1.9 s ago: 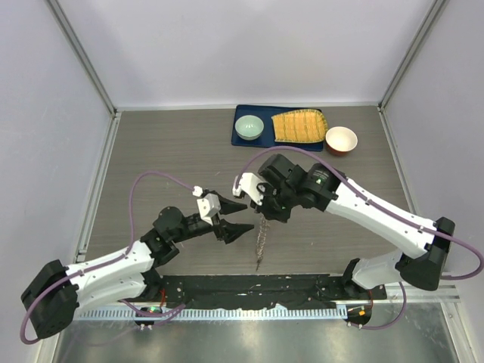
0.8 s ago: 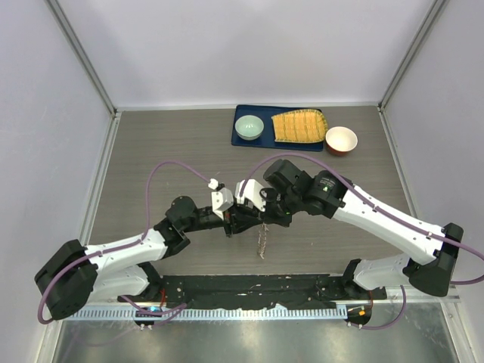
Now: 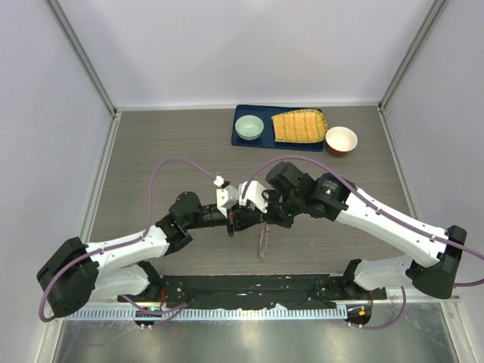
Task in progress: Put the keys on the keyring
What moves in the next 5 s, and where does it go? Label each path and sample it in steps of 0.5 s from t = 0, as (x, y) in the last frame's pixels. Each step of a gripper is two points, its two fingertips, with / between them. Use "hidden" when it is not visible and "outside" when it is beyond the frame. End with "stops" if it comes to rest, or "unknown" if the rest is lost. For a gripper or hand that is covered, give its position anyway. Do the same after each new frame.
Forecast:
large metal keyring disc with wire loops: (263, 234) (265, 235) (268, 236) (274, 235) (273, 234) (267, 234) (259, 234) (253, 234) (249, 233) (246, 233) (243, 232)
small silver key: (262, 253) (259, 256) (259, 259) (262, 260) (263, 261) (262, 262) (260, 264) (255, 263) (252, 260) (250, 260) (248, 259)
second small silver key: hidden hidden hidden hidden hidden hidden (281, 240) (279, 240) (276, 239) (273, 238) (270, 237)
robot's left gripper: (265, 218)/(265, 219) (265, 217)/(265, 217) (260, 213)/(260, 213) (268, 214)/(275, 224) (267, 236)/(277, 245) (255, 233)/(266, 240) (249, 232)/(259, 237) (241, 230)/(251, 235) (237, 229)/(247, 233) (232, 228)/(243, 232) (237, 227)/(246, 234)
robot's right gripper: (268, 221)/(268, 221) (267, 220)/(268, 217) (267, 208)/(271, 198) (295, 203)/(312, 200) (294, 218)/(306, 220) (290, 227)/(297, 228) (285, 231)/(290, 231) (280, 235)/(286, 234) (275, 236)/(281, 233) (270, 237)/(275, 233) (269, 234)/(273, 231)

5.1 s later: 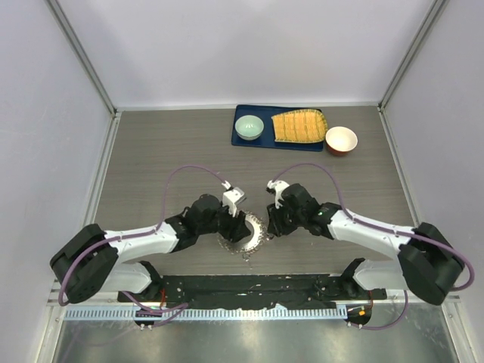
large metal keyring disc with wire loops: (242, 232) (241, 232) (241, 232) (241, 232) (241, 232) (241, 232) (241, 232) (241, 232) (241, 232) (244, 229) (248, 225)
second small silver key: (269, 237) (268, 237) (268, 237) (268, 237) (268, 237) (268, 237) (268, 237) (268, 237) (268, 236) (265, 228) (261, 218)
robot's left gripper: (242, 224)/(250, 232) (264, 221)/(268, 227) (265, 226)/(268, 232) (265, 228)/(268, 234) (264, 225)/(269, 235) (264, 220)/(270, 229) (260, 225)/(265, 233) (261, 228)/(264, 233) (261, 230)/(263, 234) (263, 234)/(263, 234) (259, 221)/(259, 221)
robot's right gripper: (269, 230)/(275, 227) (285, 211)/(292, 209) (287, 210)/(295, 207) (287, 210)/(295, 207) (287, 210)/(295, 208) (287, 211)/(295, 209) (287, 211)/(295, 209) (287, 211)/(294, 209) (286, 212)/(294, 210) (283, 214)/(291, 211) (273, 221)/(279, 216)

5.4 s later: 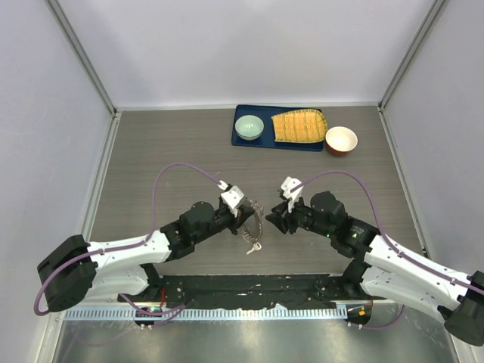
small silver key: (254, 248) (255, 248) (255, 248) (253, 249) (256, 253) (258, 241) (260, 243) (262, 244) (257, 240) (260, 239) (254, 236)
robot's right gripper: (267, 217)/(272, 210) (259, 212)/(263, 203) (261, 206)/(267, 198) (254, 208)/(260, 201) (249, 214)/(253, 209) (260, 209)/(265, 204) (259, 209)/(264, 202) (255, 210)/(260, 203) (250, 212)/(254, 205) (252, 206)/(253, 205) (249, 209)/(249, 209)

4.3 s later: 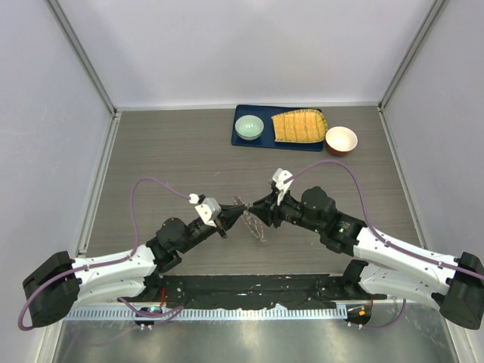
large metal keyring disc with wire loops: (250, 219) (246, 216) (243, 214) (246, 219) (251, 231) (253, 231) (255, 232) (254, 233) (254, 234) (254, 232) (253, 229)
small silver key: (263, 240) (257, 237) (250, 235) (254, 247) (244, 257) (234, 246) (243, 249) (244, 251) stops
second small silver key: (249, 208) (250, 208) (251, 209) (252, 209) (255, 216) (258, 220) stops
robot's left gripper: (246, 206)/(246, 206) (246, 205)/(246, 205) (248, 204)/(249, 205) (249, 202)/(250, 204) (236, 196)/(245, 206) (236, 200)/(243, 213) (253, 208)/(253, 222) (255, 212)/(254, 221) (256, 218)/(255, 223) (255, 221)/(255, 221) (250, 214)/(250, 214)
robot's right gripper: (250, 208)/(253, 203) (251, 207)/(251, 207) (248, 210)/(248, 210) (251, 208)/(251, 208) (255, 213)/(255, 213) (257, 219)/(257, 219) (259, 218)/(259, 218) (259, 219)/(259, 219) (258, 220)/(258, 220) (260, 218)/(260, 218) (262, 216)/(262, 216)

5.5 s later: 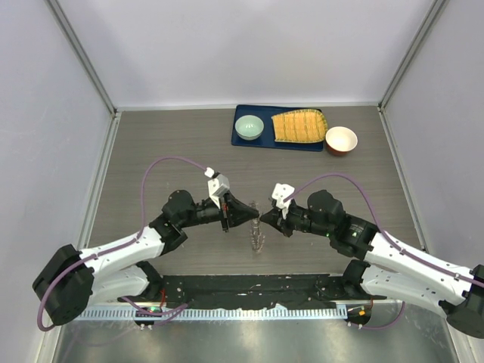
large metal keyring disc with wire loops: (256, 227) (263, 227) (262, 231) (260, 234) (264, 233) (265, 232) (262, 232) (264, 233) (264, 230) (265, 218) (273, 204)
small silver key: (258, 250) (277, 245) (270, 251) (258, 256) (269, 250) (271, 245) (248, 246) (255, 250) (254, 249) (248, 232) (247, 206)
second small silver key: (260, 218) (262, 217) (264, 219) (265, 220) (266, 218) (266, 218) (267, 219) (268, 219) (267, 214) (268, 201) (279, 188)
robot's left gripper: (258, 213)/(258, 213) (255, 215)/(255, 215) (250, 212)/(254, 222) (260, 209)/(264, 223) (258, 220)/(262, 234) (267, 228)/(271, 243) (253, 212)/(259, 229) (251, 209)/(258, 225) (251, 207)/(259, 224) (238, 200)/(248, 216) (211, 194)/(228, 206)
robot's right gripper: (261, 218)/(261, 218) (264, 215)/(264, 215) (266, 217)/(266, 217) (265, 219)/(265, 219) (267, 217)/(267, 217) (267, 217)/(267, 217) (268, 218)/(268, 218) (269, 218)/(269, 218) (270, 215)/(270, 215) (264, 195)/(264, 195) (281, 182)/(281, 182)

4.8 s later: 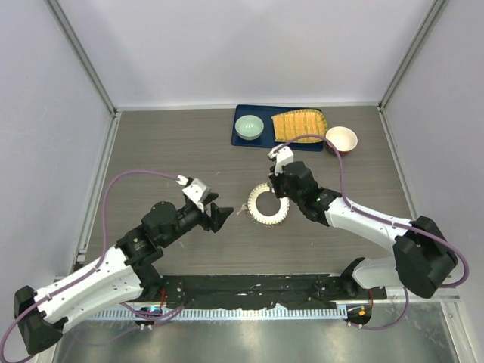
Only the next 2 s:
large metal keyring disc with wire loops: (268, 204) (283, 203) (285, 202) stops
small silver key: (242, 209) (257, 200) (260, 198) stops
second small silver key: (271, 187) (294, 192) (298, 193) stops
robot's left gripper: (219, 195)/(233, 208) (198, 194)/(223, 203) (178, 190)/(204, 187) (141, 175)/(169, 164) (116, 183)/(147, 174)
robot's right gripper: (273, 180)/(273, 180) (301, 186)/(302, 186) (305, 171)/(327, 176) (349, 151)/(378, 160) (371, 156)/(403, 166)

